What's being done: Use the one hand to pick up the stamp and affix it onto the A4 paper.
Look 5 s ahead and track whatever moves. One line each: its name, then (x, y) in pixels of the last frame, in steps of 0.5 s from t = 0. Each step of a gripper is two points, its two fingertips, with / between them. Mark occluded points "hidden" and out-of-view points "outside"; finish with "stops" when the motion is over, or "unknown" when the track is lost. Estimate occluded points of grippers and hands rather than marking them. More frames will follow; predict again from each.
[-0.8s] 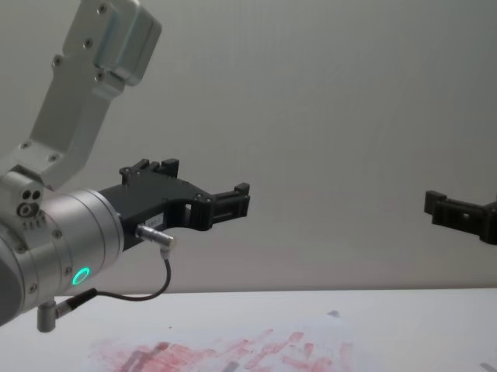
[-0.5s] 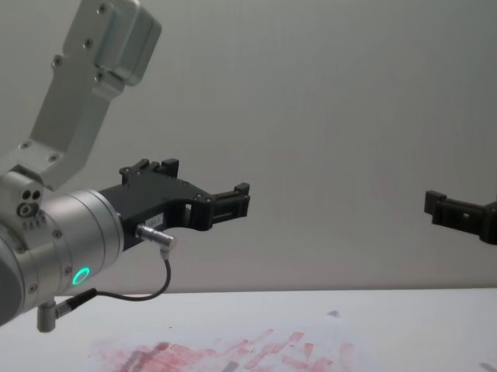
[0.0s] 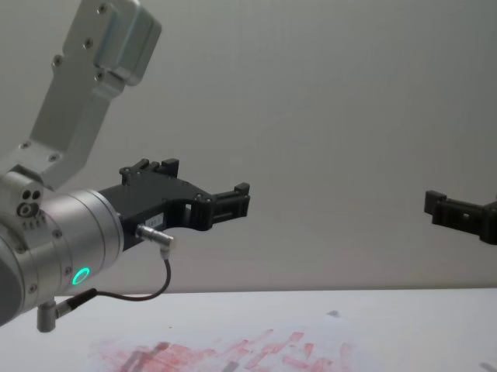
right gripper: (431, 202)/(495, 182) (431, 202)/(495, 182) (432, 202)/(495, 183) (458, 212)/(495, 192) outside outside outside outside outside outside (472, 309)/(493, 301)

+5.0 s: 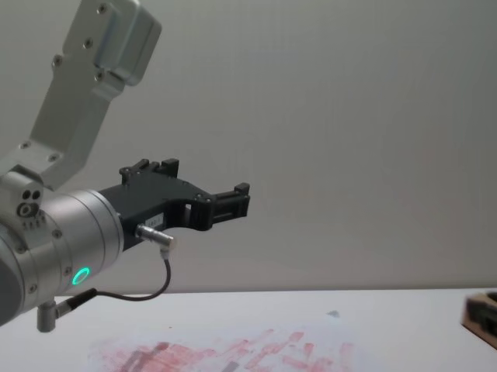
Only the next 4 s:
wooden stamp: (484, 320) (406, 302) (356, 355) (342, 360) (375, 312) (408, 263) hidden hidden hidden
right gripper: (472, 309)/(493, 301) (391, 290)/(411, 281) (346, 350)/(363, 339) (330, 362)/(347, 349) (363, 307)/(381, 296) (396, 252)/(416, 243) outside outside outside

